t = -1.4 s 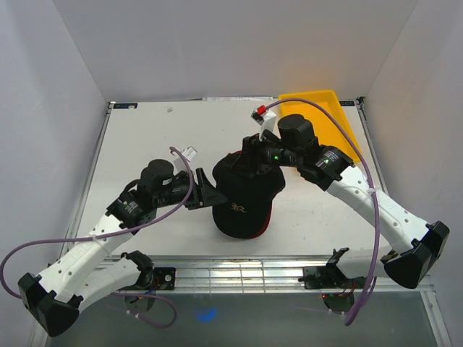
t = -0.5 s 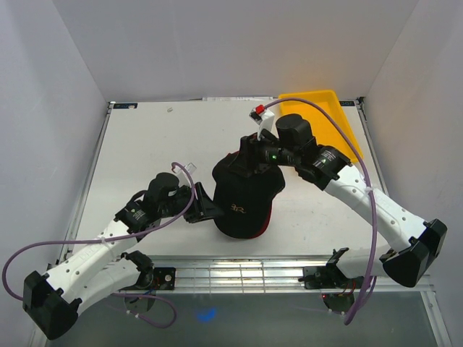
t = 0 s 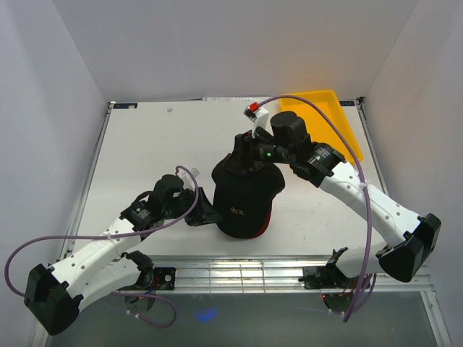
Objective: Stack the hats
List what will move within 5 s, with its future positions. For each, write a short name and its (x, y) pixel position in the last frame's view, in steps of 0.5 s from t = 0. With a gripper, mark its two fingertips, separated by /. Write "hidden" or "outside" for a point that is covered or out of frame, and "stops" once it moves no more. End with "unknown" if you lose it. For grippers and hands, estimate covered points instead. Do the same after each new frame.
robot's right gripper: (223, 165)/(235, 158) (222, 165)/(234, 158) (223, 166)/(235, 159) (239, 163)/(254, 156) (251, 167)/(261, 162) (248, 170)/(257, 165) (251, 166)/(253, 165) (252, 158)/(255, 157) (253, 158)/(259, 155) (250, 166)/(255, 163) (249, 168)/(255, 164)

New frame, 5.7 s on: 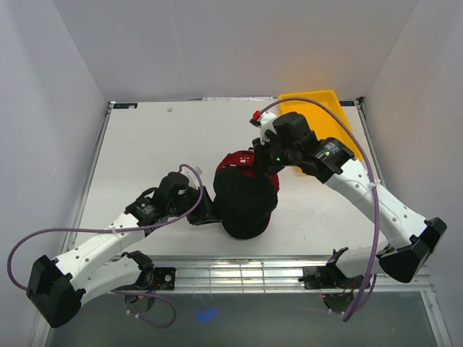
black cap with gold logo: (245, 200) (245, 197) (246, 190) (247, 187) (249, 183) (249, 180) (250, 177) (250, 175) stops
red cap: (247, 192) (247, 192) (248, 184) (249, 183) (250, 179) (249, 177) (248, 175) (247, 173) stops
robot's left gripper: (221, 219)/(225, 217) (221, 218)/(225, 216) (219, 215)/(223, 214) (214, 188)/(225, 186) (222, 169)/(239, 167) (219, 165)/(238, 162) (212, 155)/(234, 151) (206, 141)/(224, 136) (207, 156)/(219, 152) (202, 164)/(216, 160) (211, 152)/(224, 149)
robot's right gripper: (253, 167)/(253, 167) (254, 159)/(254, 159) (256, 152)/(256, 152) (256, 151)/(256, 151) (255, 146)/(255, 146) (253, 143)/(253, 143) (250, 142)/(250, 142) (245, 140)/(245, 140) (235, 142)/(240, 139) stops

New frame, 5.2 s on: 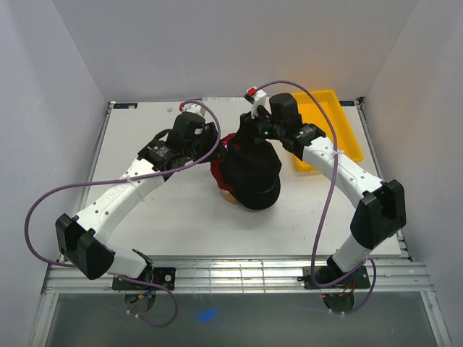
robot's left gripper: (214, 154)/(226, 151) (212, 149)/(221, 147) (212, 154)/(216, 153) (212, 158)/(216, 157) (199, 155)/(216, 152) (205, 154)/(220, 151) (208, 154)/(220, 151) (211, 148)/(215, 147) (208, 156)/(210, 155) (196, 152)/(209, 149) (208, 143)/(220, 142)

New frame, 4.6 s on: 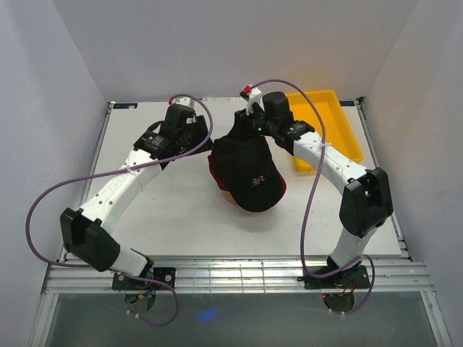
robot's left gripper: (197, 147)/(212, 144) (215, 142)/(226, 143) (241, 161)/(249, 165) (242, 162)/(252, 162) (240, 162)/(250, 162) (238, 162)/(249, 162) (236, 160)/(246, 160) (232, 155)/(243, 154) (233, 147)/(245, 145) stops
robot's right gripper: (228, 137)/(236, 133) (229, 136)/(238, 133) (230, 136)/(239, 133) (230, 136)/(242, 133) (237, 132)/(253, 130) (252, 124)/(269, 124) (256, 131)/(273, 131) (259, 141)/(272, 141) (253, 137)/(265, 135) (246, 137)/(257, 133) (246, 136)/(254, 133)

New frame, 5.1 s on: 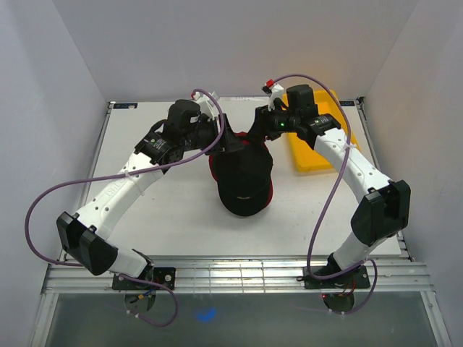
robot's left gripper: (231, 147)/(244, 146) (231, 147)/(244, 146) (231, 147)/(244, 146) (231, 148)/(243, 147) (231, 151)/(243, 149) (230, 143)/(243, 142) (225, 134)/(236, 133) (224, 142)/(231, 141) stops
robot's right gripper: (246, 136)/(255, 133) (246, 137)/(255, 133) (245, 141)/(249, 139) (248, 137)/(251, 136) (249, 138)/(255, 136) (251, 136)/(264, 135) (258, 132)/(271, 132) (267, 151)/(276, 151) (272, 161)/(280, 162) (276, 166)/(280, 166) (264, 165)/(267, 166)

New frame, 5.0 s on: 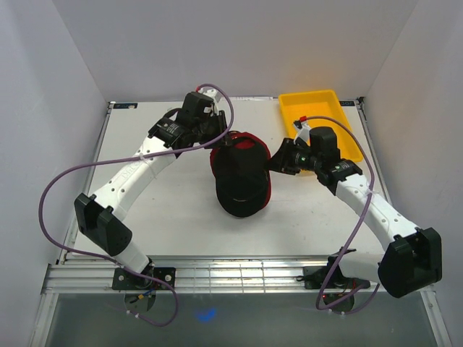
robot's left gripper: (226, 143)/(233, 143) (222, 140)/(233, 139) (222, 140)/(233, 140) (224, 138)/(235, 138) (225, 138)/(235, 138) (229, 135)/(233, 135) (228, 133)/(231, 133) (227, 134)/(229, 134) (225, 135)/(227, 135) stops
robot's right gripper: (263, 165)/(267, 166) (268, 160)/(272, 160) (261, 134)/(267, 133) (249, 137)/(255, 134) (246, 140)/(249, 138) (247, 136)/(248, 136) (246, 134)/(247, 133) stops

